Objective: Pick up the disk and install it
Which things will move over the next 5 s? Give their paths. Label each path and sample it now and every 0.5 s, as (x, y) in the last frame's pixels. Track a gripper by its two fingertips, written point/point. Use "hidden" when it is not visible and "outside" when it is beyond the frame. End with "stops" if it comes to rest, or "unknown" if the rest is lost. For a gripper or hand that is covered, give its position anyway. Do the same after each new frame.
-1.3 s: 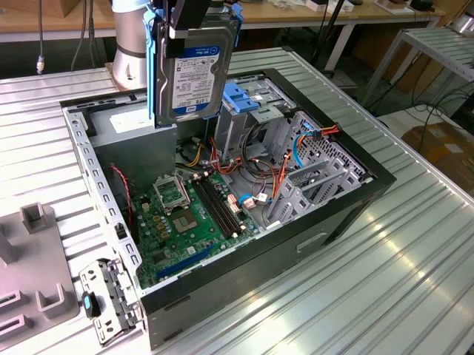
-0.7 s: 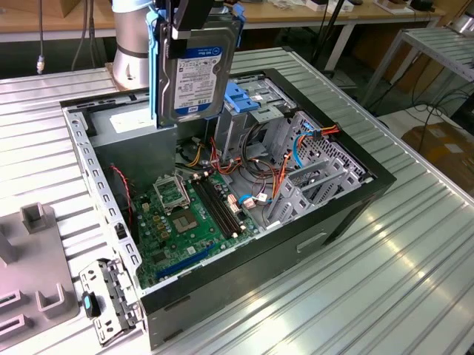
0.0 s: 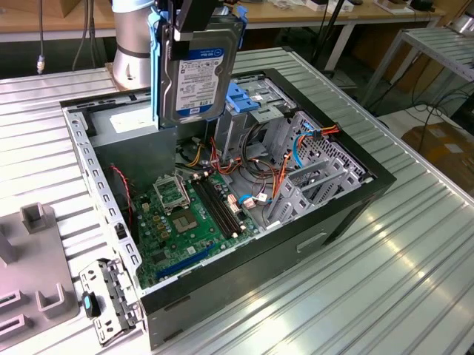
hard disk in blue caddy: (197, 70) (199, 71) (201, 72) (203, 74) (205, 76) (207, 78) (209, 80) (211, 81) (213, 83) (215, 84) (217, 85)
gripper: (172, 46)/(181, 59) (173, 47)/(183, 59) (175, 48)/(185, 61) (177, 50)/(187, 63) (179, 52)/(189, 65) (182, 53)/(192, 67) (184, 55)/(194, 68) (186, 56)/(196, 70) (188, 58)/(198, 71) (190, 59)/(201, 72) (192, 60)/(203, 73)

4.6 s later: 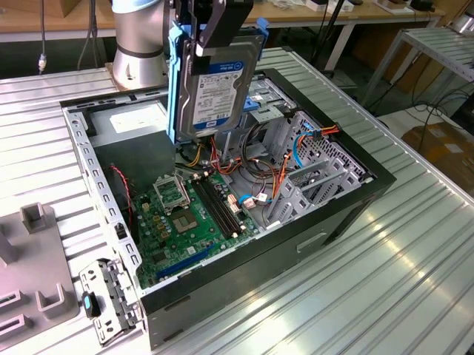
hard disk in blue caddy: (216, 84) (218, 85) (221, 87) (225, 90) (229, 92) (232, 93) (235, 95) (239, 98) (243, 100) (248, 101) (251, 102)
gripper: (191, 59)/(201, 73) (193, 60)/(203, 74) (196, 62)/(206, 75) (200, 65)/(211, 79) (205, 67)/(216, 81) (208, 68)/(219, 82) (211, 69)/(223, 84) (216, 72)/(227, 87) (220, 74)/(231, 89) (225, 75)/(237, 89) (230, 76)/(242, 90)

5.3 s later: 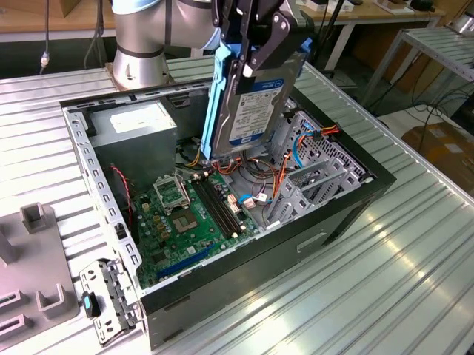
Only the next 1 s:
gripper: (232, 76)/(244, 91) (235, 79)/(248, 94) (239, 82)/(251, 97)

